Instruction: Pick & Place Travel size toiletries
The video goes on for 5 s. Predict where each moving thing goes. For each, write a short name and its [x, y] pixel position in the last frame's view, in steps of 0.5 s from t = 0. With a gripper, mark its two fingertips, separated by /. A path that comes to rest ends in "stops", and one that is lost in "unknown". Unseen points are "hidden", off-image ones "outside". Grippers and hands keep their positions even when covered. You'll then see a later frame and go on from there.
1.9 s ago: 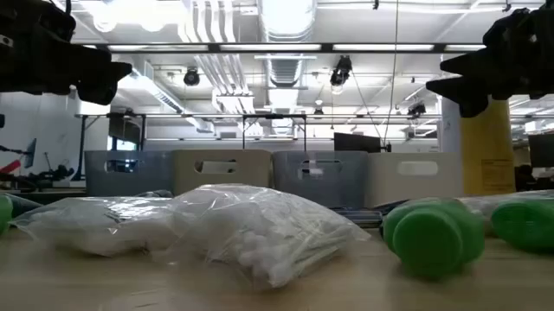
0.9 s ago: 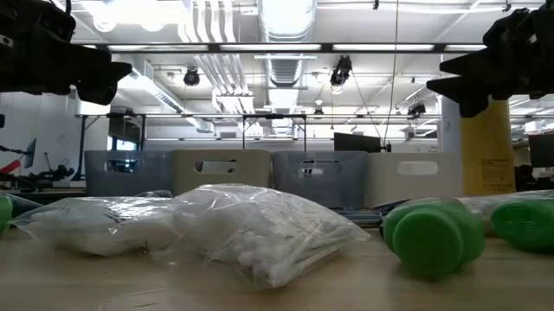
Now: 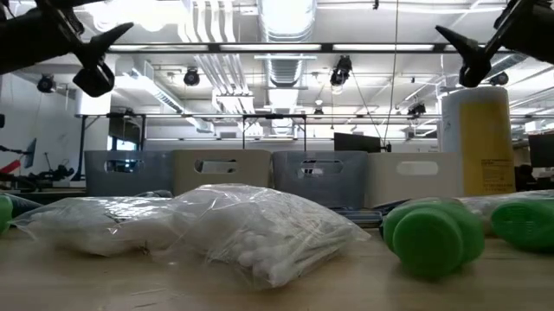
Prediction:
green travel-size bottle: [532, 225] [532, 225] [532, 225] [532, 225] [532, 225] [537, 225] [540, 225] [537, 186] [440, 98] [373, 78] [386, 112]
robot's left gripper: [133, 29]/[119, 2] [140, 53]/[132, 28] [140, 56]/[132, 32] [141, 58]/[133, 34] stops
robot's right gripper: outside/[433, 28] outside/[430, 26] outside/[534, 74] outside outside outside outside outside [405, 102]/[422, 113] [346, 81]/[362, 87] [378, 123]/[391, 123]

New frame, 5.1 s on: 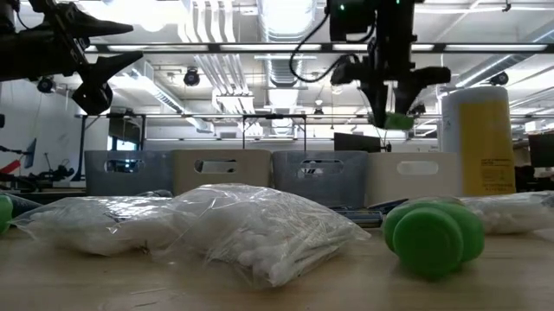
green travel-size bottle: [391, 121] [409, 165] hidden hidden hidden hidden hidden hidden hidden hidden hidden
green travel-size bottle: [433, 236] [433, 236] [433, 236] [433, 236] [433, 236] [433, 236] [433, 236] [433, 236] [433, 236] [438, 236] [445, 237]
robot's right gripper: [383, 131]/[397, 130] [390, 161]/[411, 161] [361, 133]/[394, 137] [371, 114]/[418, 126] [380, 124]/[435, 142] [380, 141]/[442, 164] [436, 130]/[496, 154] [457, 140]/[552, 178] [381, 173]/[541, 215] [353, 201]/[478, 224] [368, 227]/[504, 247]

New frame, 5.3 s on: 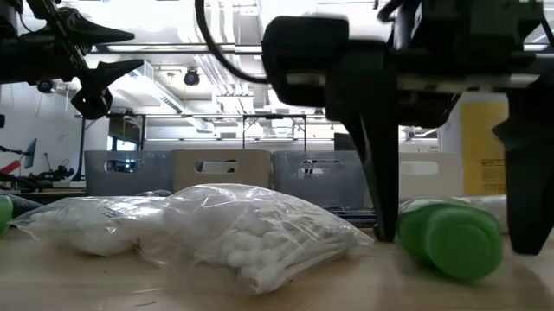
green travel-size bottle: [449, 238] [428, 189] [392, 115] [367, 62] [387, 97] [402, 147] hidden hidden hidden hidden hidden
robot's left gripper: [142, 70]/[135, 46] [142, 70]/[135, 46] [142, 70]/[135, 46] [142, 71]/[135, 48] [142, 75]/[136, 51] [142, 74]/[136, 51] [142, 74]/[136, 51] [142, 74]/[136, 51] [135, 66]/[128, 38] [122, 60]/[115, 31] [83, 94]/[83, 73]
robot's right gripper: [395, 243]/[520, 261] [444, 263]/[524, 271] [348, 123]/[396, 132] [332, 34]/[353, 38] [377, 114]/[393, 114] [392, 157]/[412, 156] [373, 153]/[404, 154] [332, 110]/[373, 120] [317, 89]/[361, 107] [284, 63]/[324, 90] [274, 53]/[315, 84]

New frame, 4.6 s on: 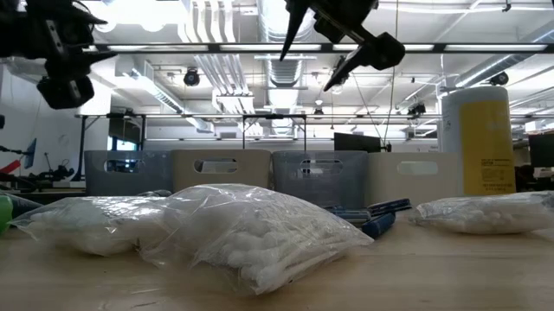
robot's left gripper: [113, 67]/[109, 38] [82, 96]/[82, 76] [64, 90]/[61, 65] [45, 75]/[38, 44] outside outside outside outside outside outside outside
robot's right gripper: [282, 62]/[323, 90] [270, 46]/[310, 78] [269, 20]/[314, 59] [196, 14]/[249, 69] [111, 15]/[180, 77] [178, 31]/[263, 85] [260, 86]/[333, 109] [261, 94]/[324, 113] [262, 97]/[320, 115] [269, 99]/[324, 115] [269, 99]/[324, 115]

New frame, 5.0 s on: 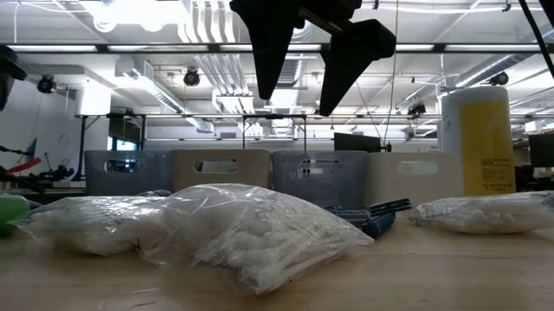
green travel-size bottle: [8, 215] [8, 215] [10, 215] [6, 216] [5, 217] [23, 140] [42, 57] [73, 48] [92, 43] [97, 41] [110, 45]
robot's left gripper: outside outside outside outside outside outside [50, 73]/[29, 59] [87, 61]/[74, 51] [108, 57]/[97, 48] stops
robot's right gripper: [269, 99]/[324, 115] [269, 101]/[321, 115] [268, 102]/[320, 116] [268, 102]/[320, 116] [265, 100]/[319, 115] [234, 81]/[294, 111] [151, 40]/[211, 95] outside/[160, 60] outside/[144, 68] [98, 9]/[137, 59] [107, 20]/[129, 48]

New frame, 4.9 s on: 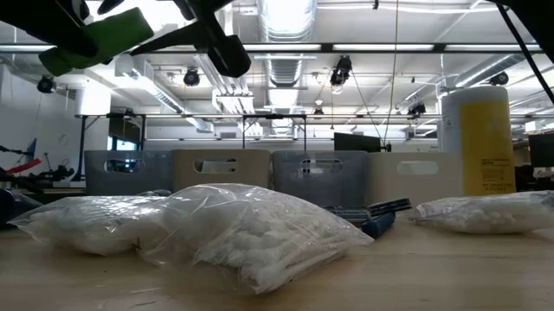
green travel-size bottle: [97, 41] [160, 65] [255, 80] [360, 96] [394, 129] [405, 151] hidden hidden hidden hidden hidden
robot's left gripper: [107, 57]/[97, 47] [106, 61]/[89, 37] [63, 98]/[45, 77] [57, 104]/[43, 84] [66, 100]/[57, 79] [68, 99]/[63, 77] [72, 101]/[70, 80] [72, 103]/[69, 85] [77, 101]/[77, 85] [47, 115]/[33, 89] outside
robot's right gripper: [104, 16]/[131, 51] [131, 50]/[146, 67] [289, 58]/[302, 62] [380, 89]/[392, 87] [384, 131]/[394, 131] [395, 147]/[416, 144] [369, 129]/[402, 128] [333, 72]/[370, 84] [319, 42]/[354, 59] [319, 48]/[352, 64] [319, 49]/[352, 65]

